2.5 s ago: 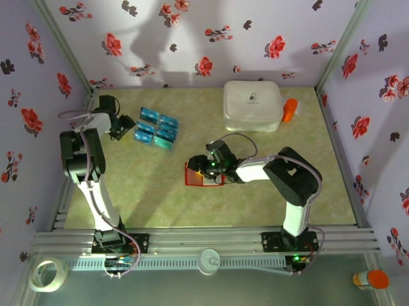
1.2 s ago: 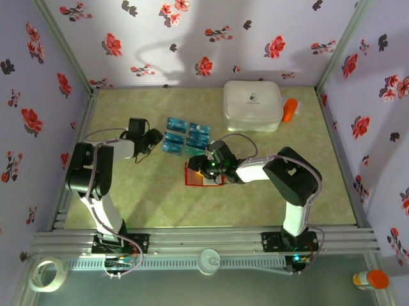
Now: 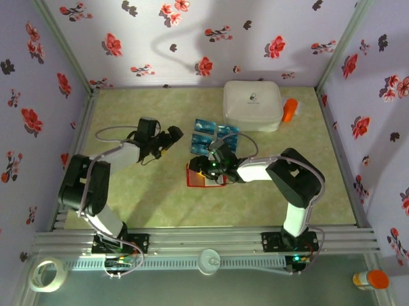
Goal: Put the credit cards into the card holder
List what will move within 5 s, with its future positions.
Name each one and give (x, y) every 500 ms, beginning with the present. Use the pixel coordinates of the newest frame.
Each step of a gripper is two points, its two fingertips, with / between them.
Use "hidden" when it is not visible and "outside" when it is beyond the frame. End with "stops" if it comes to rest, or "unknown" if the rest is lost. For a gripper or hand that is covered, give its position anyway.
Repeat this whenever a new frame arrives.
robot's left gripper: (167, 149)/(181, 135) (155, 148)/(169, 135) (153, 163)/(168, 151) (154, 173)/(169, 160) (154, 173)/(170, 161) (155, 174)/(170, 162) (155, 174)/(171, 161) (156, 174)/(171, 162) (156, 175)/(172, 162) (158, 176)/(173, 164) (159, 176)/(175, 165)
robot's right gripper: (189, 167)/(197, 171) (191, 145)/(200, 147) (204, 132)/(213, 129) (202, 137)/(209, 132) (202, 137)/(207, 133) stops

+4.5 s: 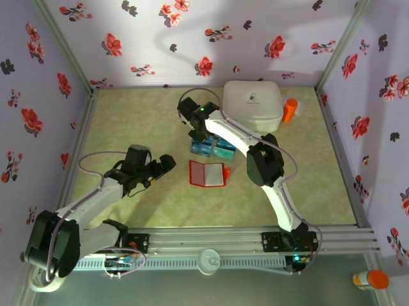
teal credit card: (224, 153) (224, 153) (220, 156) (220, 156) (220, 159) (218, 163) (217, 167) (213, 169) (209, 172) (207, 173) (205, 175)
robot's left gripper: (158, 176)/(173, 164) (159, 176)/(175, 165) (160, 176)/(176, 165) (160, 174)/(176, 162) (162, 166)/(180, 156) (173, 165)/(195, 165) (173, 169)/(196, 171) (167, 174)/(189, 177) (164, 177)/(186, 181) stops
robot's right gripper: (203, 137)/(206, 133) (203, 137)/(206, 134) (203, 135)/(204, 134) (199, 126)/(200, 126) (220, 129)/(220, 128) (225, 164)/(225, 164) (221, 168)/(221, 168) (214, 171)/(214, 171) (212, 172)/(212, 172) (210, 173)/(210, 173) (208, 174)/(208, 174)

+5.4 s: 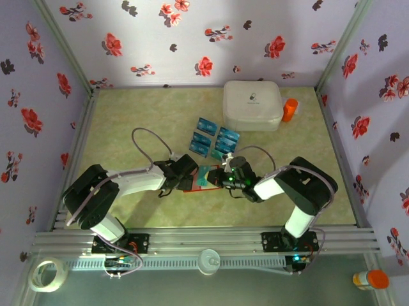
teal credit card: (203, 176) (203, 178) (203, 178) (202, 178) (202, 178) (202, 178) (200, 178) (198, 178) (196, 178) stops
robot's left gripper: (164, 178)/(186, 181) (163, 178)/(186, 181) (163, 177)/(185, 181) (163, 177)/(186, 181) (164, 177)/(186, 181) (164, 178)/(186, 181) (164, 177)/(186, 181) (160, 176)/(182, 178) stops
robot's right gripper: (206, 176)/(206, 177) (206, 179)/(206, 179) (207, 180)/(207, 180) (206, 179)/(206, 179) (203, 179)/(206, 180) (206, 174)/(210, 175) (204, 177)/(207, 177) (199, 177)/(202, 177) (200, 173)/(202, 173) (197, 176)/(199, 177) (195, 177)/(198, 177)

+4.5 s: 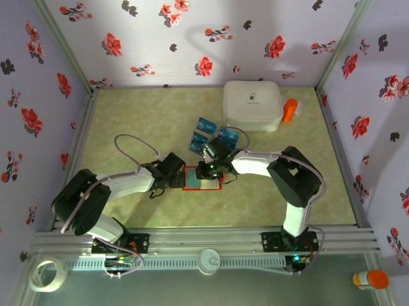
robot's left gripper: (157, 179)/(179, 179) (157, 179)/(179, 179) (157, 179)/(179, 179) (157, 179)/(179, 179) (157, 179)/(179, 179) (157, 179)/(179, 179) (157, 179)/(179, 178) (147, 173)/(169, 168) (149, 174)/(170, 169) (158, 170)/(179, 166) (177, 175)/(199, 172)
robot's right gripper: (197, 176)/(200, 176) (195, 177)/(198, 177) (199, 176)/(201, 176) (195, 177)/(196, 177) (195, 175)/(197, 175) (199, 177)/(200, 177) (197, 178)/(198, 178) (197, 178)/(198, 178) (193, 180)/(194, 180) (204, 170)/(206, 170) (208, 169)/(210, 169)

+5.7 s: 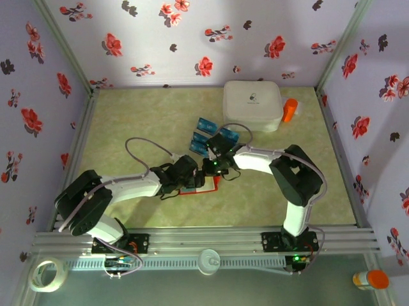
robot's left gripper: (180, 179)/(200, 178) (179, 180)/(199, 179) (179, 179)/(196, 179) (179, 179)/(196, 178) (178, 180)/(198, 179) (177, 181)/(197, 180) (176, 183)/(196, 183) (179, 183)/(195, 184) (182, 182)/(197, 183) (177, 182)/(197, 184) (174, 174)/(195, 175)
robot's right gripper: (204, 174)/(205, 174) (203, 174)/(204, 174) (201, 173)/(206, 173) (201, 171)/(206, 172) (201, 174)/(202, 174) (197, 174)/(199, 174) (195, 174)/(196, 175) (193, 172)/(197, 174) (199, 164)/(206, 165) (214, 167)/(222, 167) (222, 174)/(222, 174)

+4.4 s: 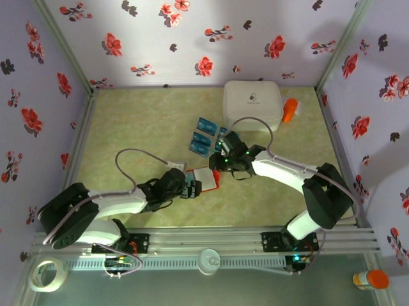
robot's left gripper: (179, 182)/(199, 184) (173, 176)/(194, 177) (179, 174)/(200, 175) (182, 177)/(203, 179) (185, 179)/(204, 182) (185, 180)/(205, 183) (185, 181)/(205, 184) (187, 181)/(202, 184) (187, 180)/(202, 183) (187, 180)/(204, 183) (169, 174)/(190, 174)
robot's right gripper: (212, 164)/(220, 165) (220, 172)/(220, 172) (223, 175)/(229, 175) (218, 171)/(219, 171) (215, 171)/(216, 171) (213, 174)/(213, 174) (210, 175)/(210, 175) (205, 172)/(211, 173) (204, 167)/(214, 169) (200, 170)/(210, 173) (188, 168)/(199, 171)

